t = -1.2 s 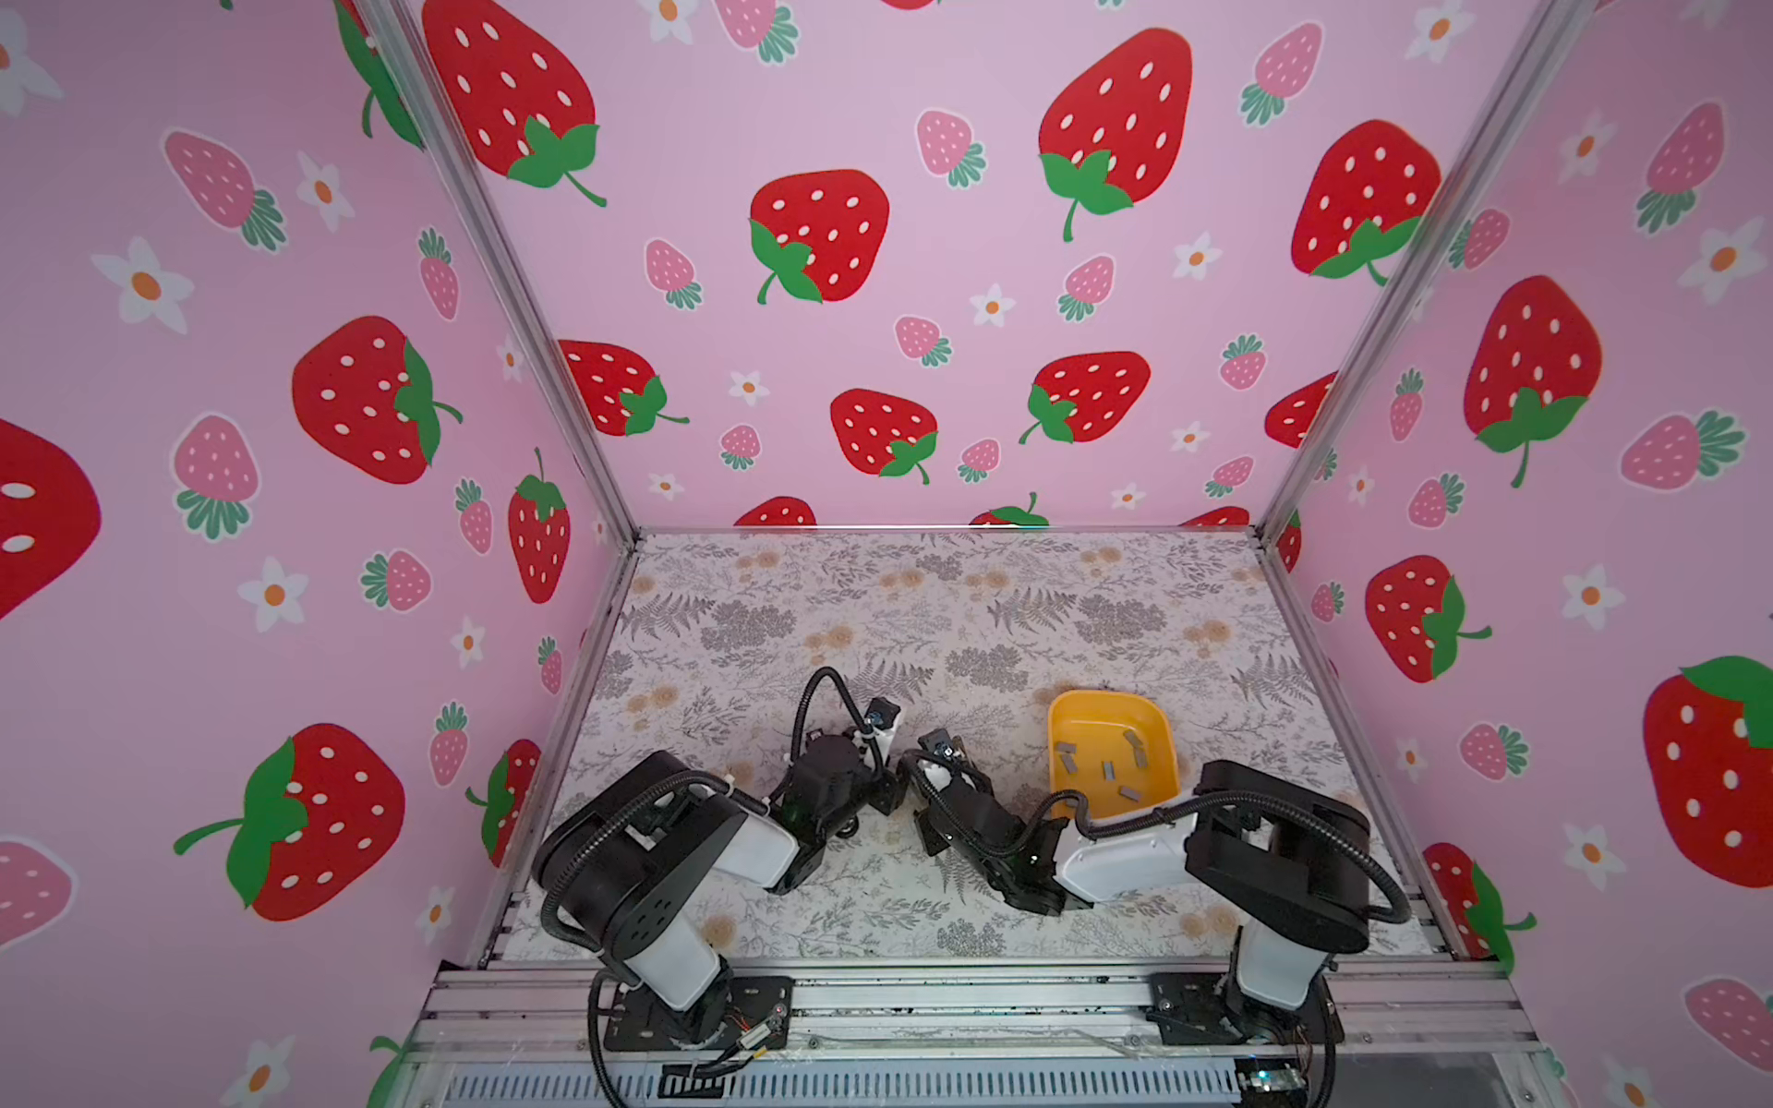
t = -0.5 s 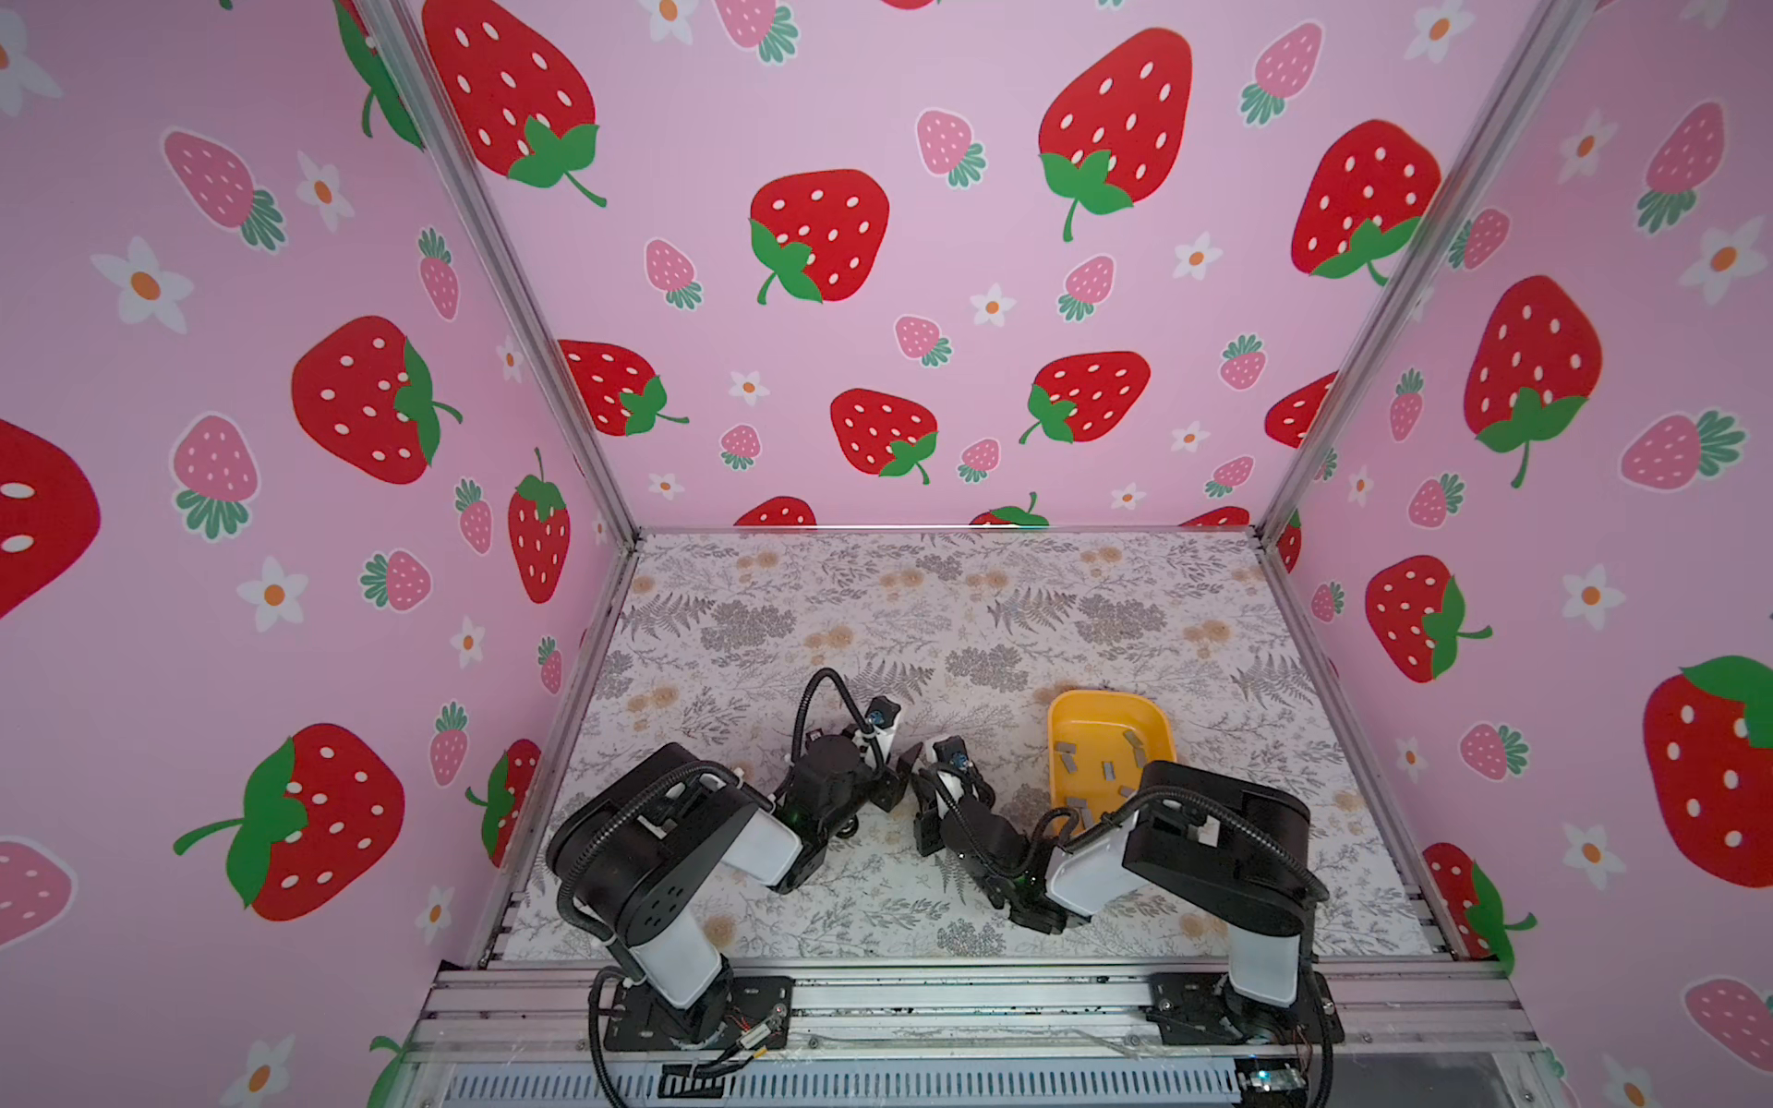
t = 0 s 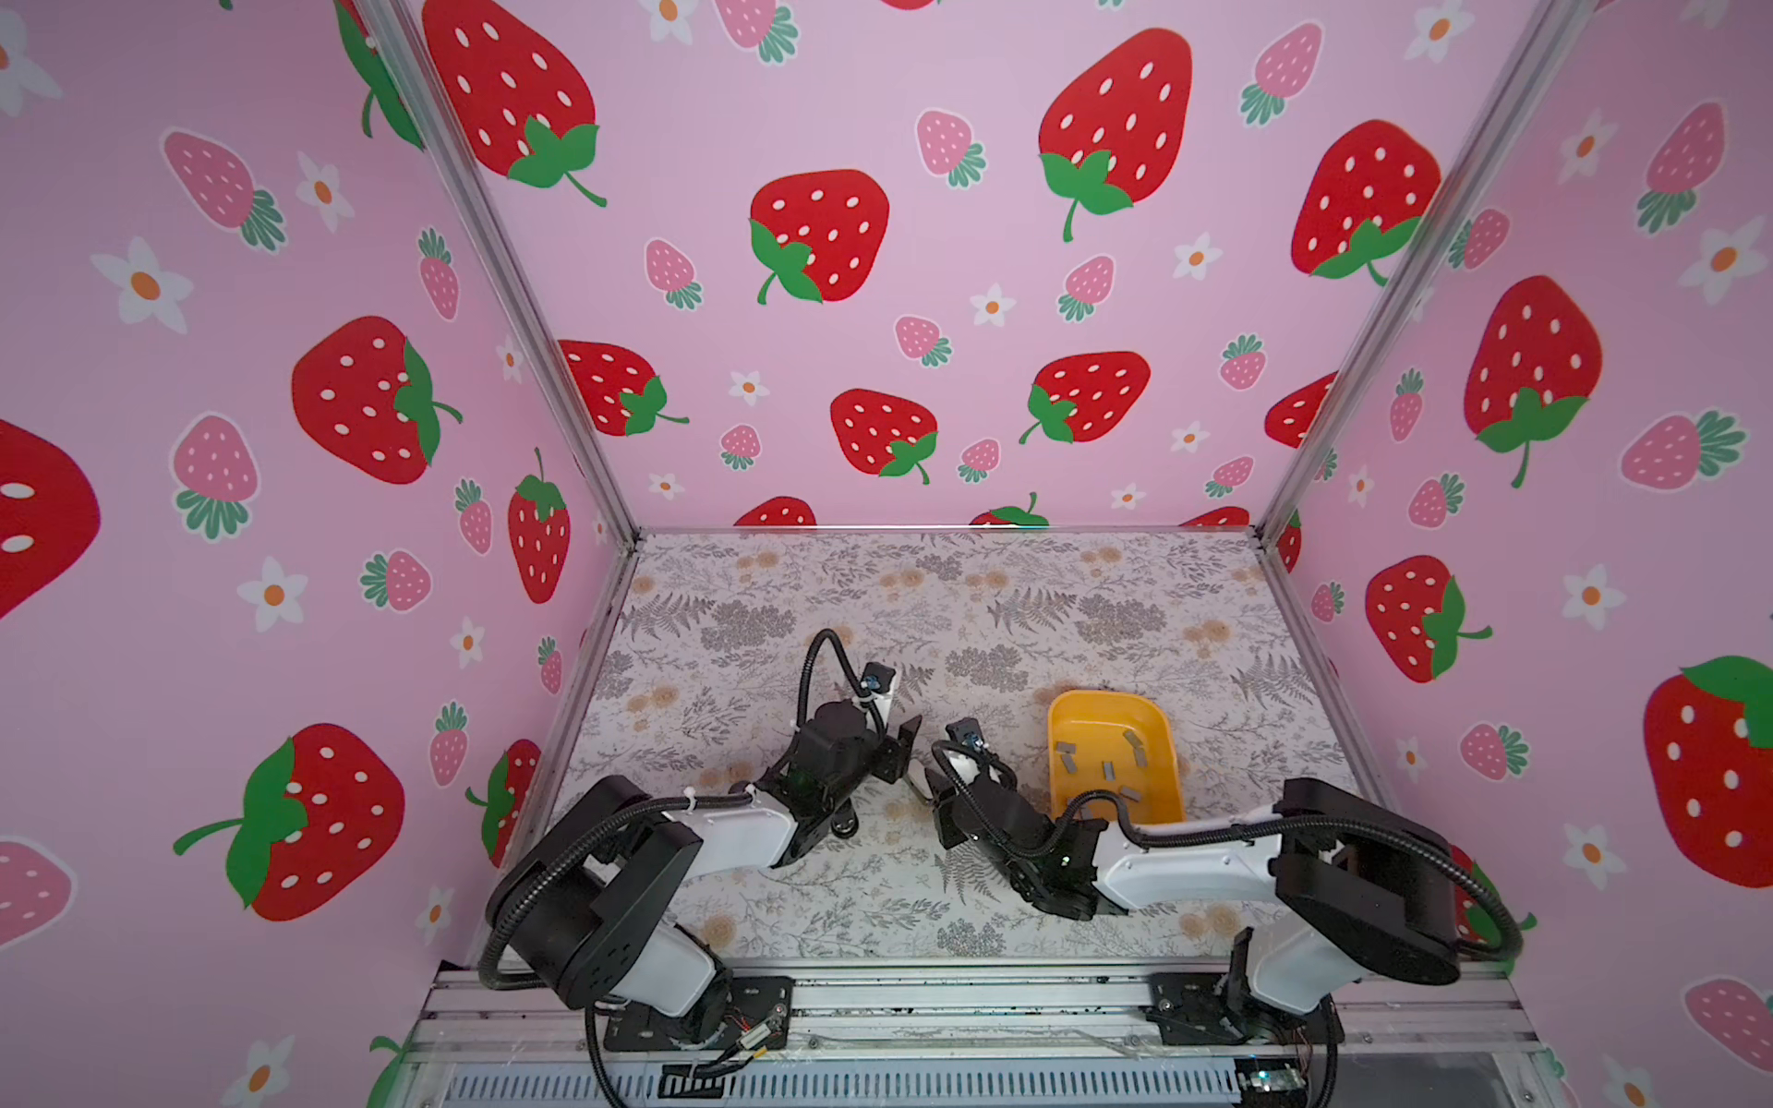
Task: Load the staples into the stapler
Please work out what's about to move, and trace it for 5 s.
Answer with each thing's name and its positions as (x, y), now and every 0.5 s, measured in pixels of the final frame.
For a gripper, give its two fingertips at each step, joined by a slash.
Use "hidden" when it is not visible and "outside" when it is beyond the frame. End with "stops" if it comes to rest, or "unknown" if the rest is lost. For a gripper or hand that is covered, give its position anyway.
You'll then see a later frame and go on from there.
left gripper: (903, 762)/(920, 717) (903, 753)/(920, 712) (907, 757)/(921, 719) (914, 765)/(927, 734) (928, 777)/(939, 757) (940, 781)/(951, 758) (945, 778)/(956, 756) (945, 778)/(956, 756) (945, 778)/(956, 756) (916, 736)/(938, 690) (751, 681)/(785, 662)
right gripper: (928, 776)/(945, 759) (942, 767)/(961, 753) (937, 759)/(956, 748) (935, 753)/(953, 745) (939, 757)/(956, 747) (950, 772)/(968, 756) (958, 781)/(975, 765) (954, 781)/(973, 769) (953, 781)/(972, 770) (944, 726)/(979, 704) (1152, 665)/(1244, 680)

